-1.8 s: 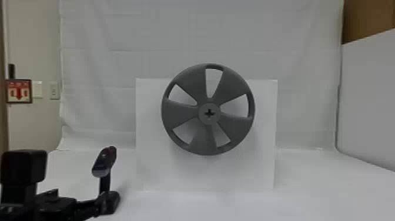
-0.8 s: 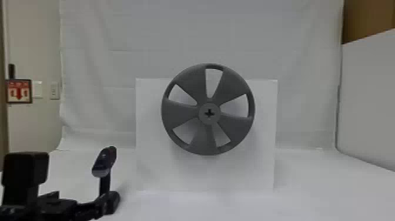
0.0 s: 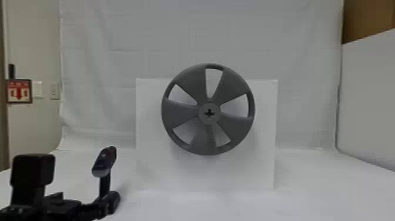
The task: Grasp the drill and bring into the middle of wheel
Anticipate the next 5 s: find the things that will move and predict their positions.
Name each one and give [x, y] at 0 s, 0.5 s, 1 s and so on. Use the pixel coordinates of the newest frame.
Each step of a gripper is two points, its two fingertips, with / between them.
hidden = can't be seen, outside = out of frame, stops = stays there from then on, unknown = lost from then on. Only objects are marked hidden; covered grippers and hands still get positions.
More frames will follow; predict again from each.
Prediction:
robot's left gripper: [68, 194]/[109, 197] [76, 191]/[115, 194] [81, 192]/[118, 191] [92, 187]/[127, 186] [98, 181]/[129, 182] [96, 181]/[127, 182] [94, 180]/[125, 181] [93, 181]/[123, 181] [102, 180]/[119, 180] [106, 180]/[115, 180] [106, 178]/[115, 178]

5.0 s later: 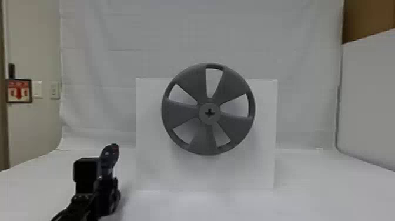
dark blue cordless drill: [108, 178] [102, 164] [109, 146] [138, 140] [156, 141] [171, 144] [186, 150] [198, 154] [203, 156] stops
robot's left gripper: [107, 178]/[115, 178] [101, 163]/[110, 163] [111, 146]/[120, 146] [139, 139]/[150, 140] [163, 139]/[174, 141] [173, 141]/[184, 143] [188, 149]/[198, 152] [200, 153]/[210, 155] [204, 155]/[214, 157] stops

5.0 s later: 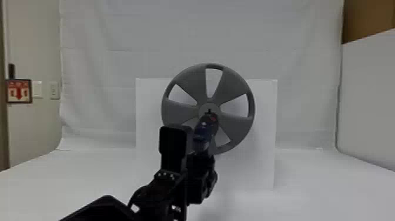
dark blue cordless drill: [202, 155] [197, 153] [196, 153] [196, 153] [196, 153] [196, 153] [196, 152] [180, 155] [152, 166] [146, 177] [145, 182]
robot's left gripper: [203, 154]/[212, 156] [195, 153]/[204, 155] [195, 152]/[204, 154] [195, 152]/[204, 154] [195, 152]/[204, 154] [196, 152]/[205, 154] [199, 151]/[209, 153] [179, 154]/[189, 156] [151, 166]/[160, 167] [145, 178]/[154, 178] [144, 183]/[153, 183]

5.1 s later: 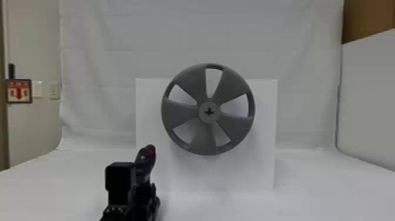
robot's left gripper: [144, 184]/[153, 184] [143, 188]/[152, 188] [143, 189]/[152, 189] [136, 189]/[157, 190] [126, 192]/[163, 193] [128, 188]/[166, 191] [122, 182]/[155, 191] [111, 181]/[140, 193] [75, 181]/[105, 191] [30, 176]/[73, 178] [25, 175]/[71, 175]

